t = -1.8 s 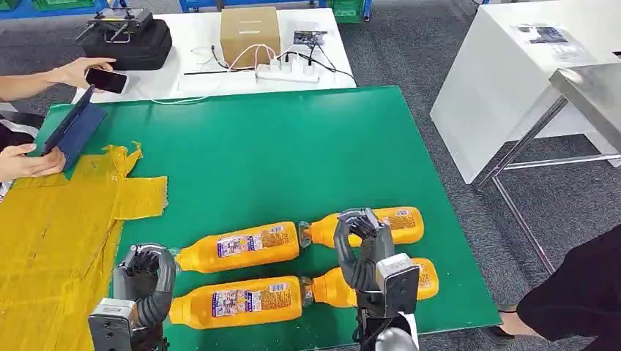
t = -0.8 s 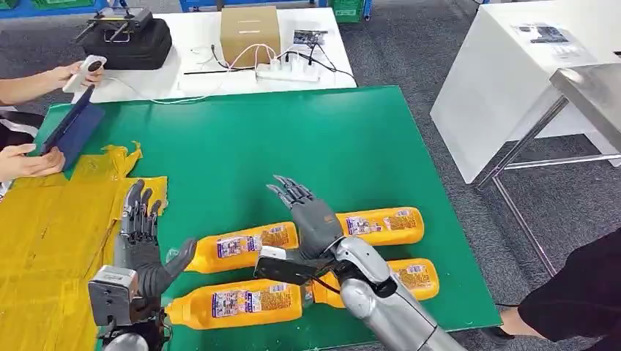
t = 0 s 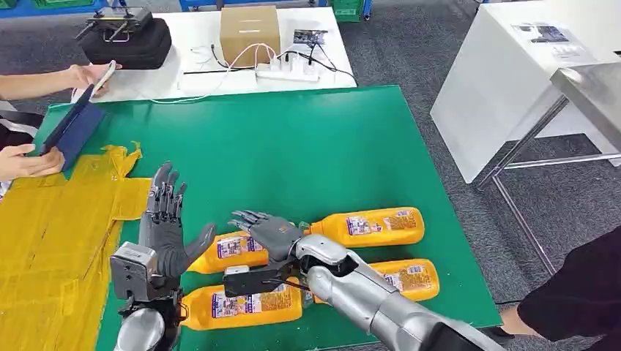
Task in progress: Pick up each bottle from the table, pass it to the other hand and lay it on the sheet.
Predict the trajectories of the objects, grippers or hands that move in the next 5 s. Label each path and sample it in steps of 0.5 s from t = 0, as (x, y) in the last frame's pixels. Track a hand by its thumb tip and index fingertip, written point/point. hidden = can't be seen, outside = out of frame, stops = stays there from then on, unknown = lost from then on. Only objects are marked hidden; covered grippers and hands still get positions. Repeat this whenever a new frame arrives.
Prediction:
orange detergent bottle: (239, 247) (239, 246) (239, 244) (243, 227) (262, 185) (270, 179) (253, 184) (222, 204) (214, 213) (209, 207) (183, 188)
left robot hand: (212, 227)/(168, 164) (218, 225)/(176, 162) (225, 223)/(184, 160) (227, 223)/(185, 162) (224, 230)/(181, 169) (230, 232)/(194, 169) (238, 233)/(207, 169) (237, 234)/(213, 163) (232, 231)/(213, 168) (234, 219)/(198, 175) (210, 203)/(187, 157)
right robot hand: (248, 265)/(229, 222) (252, 263)/(238, 220) (256, 262)/(247, 218) (263, 250)/(257, 210) (278, 223)/(288, 181) (284, 221)/(306, 172) (273, 230)/(295, 175) (248, 251)/(262, 193) (241, 259)/(251, 201) (232, 273)/(244, 201) (226, 297)/(218, 230)
human hand on the right: (94, 81)/(115, 66) (97, 80)/(115, 67) (100, 79)/(115, 69) (98, 82)/(114, 66) (95, 81)/(110, 65) (94, 80)/(107, 66) (94, 78)/(104, 67) (94, 77)/(102, 68) (95, 79)/(107, 68) stops

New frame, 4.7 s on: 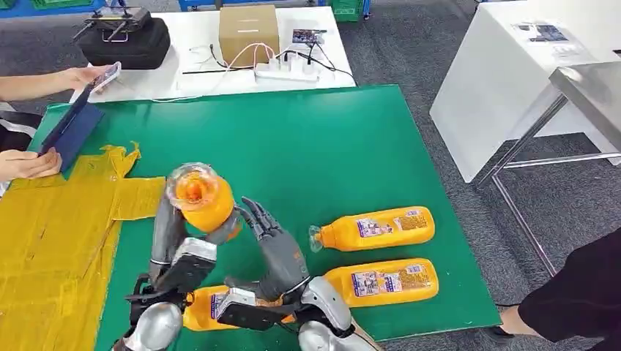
orange detergent bottle: (207, 203) (167, 177) (140, 182) (129, 206) stops
orange detergent bottle: (235, 303) (235, 303) (235, 303) (235, 303) (233, 298) (233, 295) (241, 283) (254, 261) (264, 249) (283, 231) (297, 205)
orange detergent bottle: (374, 282) (374, 282) (374, 282) (374, 282) (374, 282) (374, 282) (381, 279) (390, 277) (397, 279) (405, 281) (405, 281)
left robot hand: (237, 213)/(188, 177) (192, 197)/(186, 143) (172, 193)/(170, 153) (161, 215)/(161, 178) (160, 212)/(158, 174) (161, 211)/(160, 173) (178, 201)/(179, 162) (197, 195)/(194, 141) (201, 195)/(193, 132) (216, 204)/(194, 134) (227, 218)/(215, 144)
right robot hand: (227, 281)/(240, 201) (225, 308)/(204, 250) (215, 337)/(191, 271) (223, 340)/(196, 278) (232, 328)/(208, 269) (238, 322)/(215, 264) (253, 306)/(233, 253) (268, 286)/(251, 237) (275, 276)/(264, 229) (287, 261)/(288, 213) (293, 240)/(313, 189)

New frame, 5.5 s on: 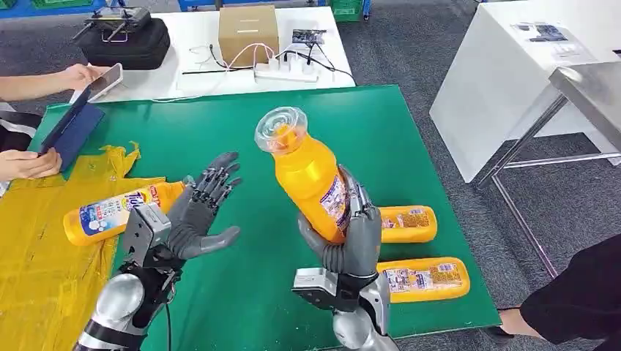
orange detergent bottle: (127, 209) (127, 209) (127, 209) (127, 209) (127, 209) (127, 209) (127, 209) (127, 209) (127, 207) (128, 199) (131, 193)
orange detergent bottle: (310, 179) (254, 196) (238, 214) (234, 216) (230, 218) (217, 210) (171, 184) (180, 210) (183, 225) (152, 227) (134, 225)
left robot hand: (238, 231)/(236, 154) (253, 252)/(243, 177) (254, 255)/(261, 168) (254, 249)/(256, 175) (254, 243)/(251, 183) (246, 228)/(235, 177) (205, 191)/(180, 153) (205, 222)/(198, 183) (203, 239)/(205, 200) (181, 238)/(175, 200) (175, 230)/(163, 190)
right robot hand: (300, 219)/(339, 166) (264, 239)/(285, 177) (252, 258)/(263, 192) (249, 259)/(261, 195) (245, 260)/(259, 198) (247, 258)/(268, 192) (273, 249)/(321, 173) (330, 237)/(379, 171) (360, 230)/(408, 168) (370, 226)/(408, 163) (375, 230)/(402, 169)
human hand on the left: (37, 154)/(55, 151) (37, 154)/(55, 151) (37, 154)/(55, 151) (37, 154)/(55, 151) (37, 154)/(55, 151) (34, 157)/(52, 156) (23, 162)/(41, 171) (24, 145)/(21, 169) (23, 143)/(14, 170) outside outside
human hand on the right: (93, 80)/(108, 69) (94, 80)/(110, 69) (95, 79)/(114, 69) (91, 80)/(110, 67) (87, 82)/(106, 66) (80, 85)/(98, 68) (60, 81)/(68, 69) outside outside outside outside

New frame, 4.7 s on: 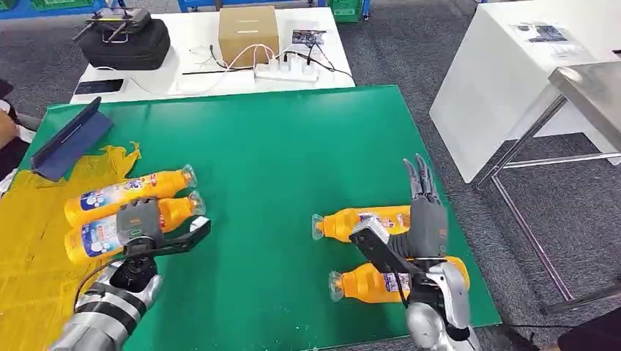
orange detergent bottle: (377, 224) (378, 224) (378, 225) (378, 225) (378, 225) (380, 216) (376, 197) (361, 187) (347, 176) (336, 168) (313, 176)
left robot hand: (167, 236)/(155, 198) (180, 227)/(168, 185) (194, 218)/(181, 173) (206, 206)/(186, 165) (213, 195)/(184, 160) (226, 192)/(193, 146) (246, 198)/(209, 139) (252, 210)/(218, 147) (258, 222)/(226, 155) (261, 231)/(234, 162) (262, 235)/(237, 164)
right robot hand: (374, 225)/(405, 160) (376, 234)/(399, 175) (379, 242)/(394, 190) (381, 248)/(391, 200) (383, 249)/(393, 202) (387, 239)/(394, 196) (386, 222)/(387, 181) (372, 215)/(379, 171) (358, 208)/(371, 161) (345, 201)/(368, 153) (324, 209)/(343, 156)
human hand on the right: outside outside outside outside outside outside (186, 44)/(202, 38) (214, 52)/(228, 45) (242, 60)/(254, 52) (248, 65)/(258, 55) (248, 67)/(257, 57)

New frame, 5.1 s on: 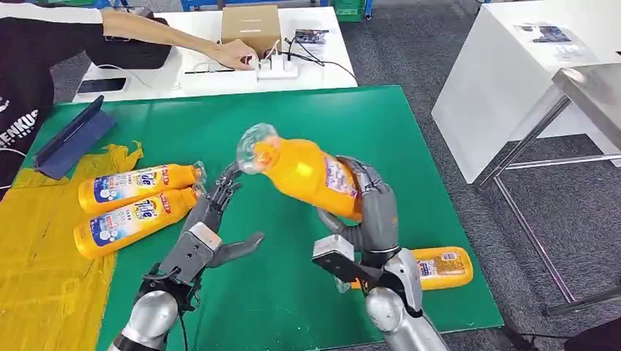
orange detergent bottle: (139, 187) (139, 187) (139, 187) (139, 187) (139, 187) (139, 187) (125, 166) (107, 136) (103, 126) stops
orange detergent bottle: (138, 221) (138, 221) (138, 221) (138, 221) (138, 221) (138, 221) (106, 209) (64, 190) (62, 179) stops
orange detergent bottle: (309, 177) (287, 191) (266, 205) (256, 210) (255, 209) (254, 208) (204, 205) (135, 203) (128, 217) (136, 233) (137, 224)
white charger with cable: hidden hidden hidden hidden hidden hidden hidden hidden hidden (213, 41) (246, 59)
left robot hand: (262, 236)/(238, 164) (266, 234)/(247, 163) (270, 232)/(257, 162) (272, 231)/(262, 165) (273, 229)/(264, 170) (273, 227)/(266, 175) (235, 220)/(230, 174) (180, 213)/(179, 172) (170, 225)/(169, 183) (177, 242)/(179, 203) (181, 233)/(176, 187)
right robot hand: (319, 210)/(339, 157) (299, 225)/(312, 171) (280, 239)/(285, 185) (271, 245)/(275, 191) (269, 245)/(275, 190) (267, 246)/(275, 189) (284, 245)/(303, 184) (311, 244)/(344, 178) (324, 245)/(357, 180) (327, 252)/(353, 186) (335, 288)/(337, 225)
human hand on the right: (248, 68)/(257, 57) (250, 67)/(258, 57) (252, 66)/(260, 56) (250, 65)/(260, 54) (247, 63)/(260, 52) (244, 62)/(260, 49) outside outside outside (207, 41)/(217, 28) (242, 59)/(254, 52)

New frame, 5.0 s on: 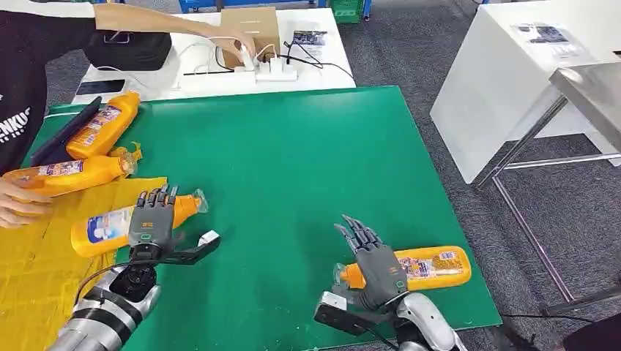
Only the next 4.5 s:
orange detergent bottle: (66, 176) (116, 138) (166, 99) (155, 115) (129, 146) (119, 156) (121, 152) (122, 148) (144, 118) (154, 113)
orange detergent bottle: (137, 224) (136, 225) (136, 227) (142, 181) (149, 123) (160, 97) (173, 92) (185, 87) stops
orange detergent bottle: (407, 270) (407, 270) (407, 270) (405, 267) (403, 263) (398, 261) (391, 259) (384, 257) (364, 235) (361, 200)
left robot hand: (181, 233)/(176, 187) (196, 223)/(175, 177) (211, 212)/(174, 166) (210, 214)/(163, 160) (206, 218)/(150, 155) (205, 219)/(145, 153) (206, 219)/(147, 153) (207, 218)/(148, 153) (241, 248)/(202, 176) (282, 281)/(265, 203)
right robot hand: (335, 288)/(337, 225) (361, 297)/(364, 235) (388, 307)/(391, 244) (401, 301)/(407, 240) (411, 292)/(419, 232) (412, 286)/(418, 230) (406, 282)/(407, 233) (400, 278)/(397, 236) (379, 263)/(389, 217) (354, 238)/(386, 201)
human hand on the left: (29, 179)/(51, 200) (88, 140)/(111, 152) (146, 101)/(171, 105) (150, 97)/(175, 99) (140, 103)/(167, 103) (130, 110)/(156, 113) (119, 120)/(145, 127) (109, 129)/(133, 141) (125, 90)/(149, 80) (128, 82)/(155, 58)

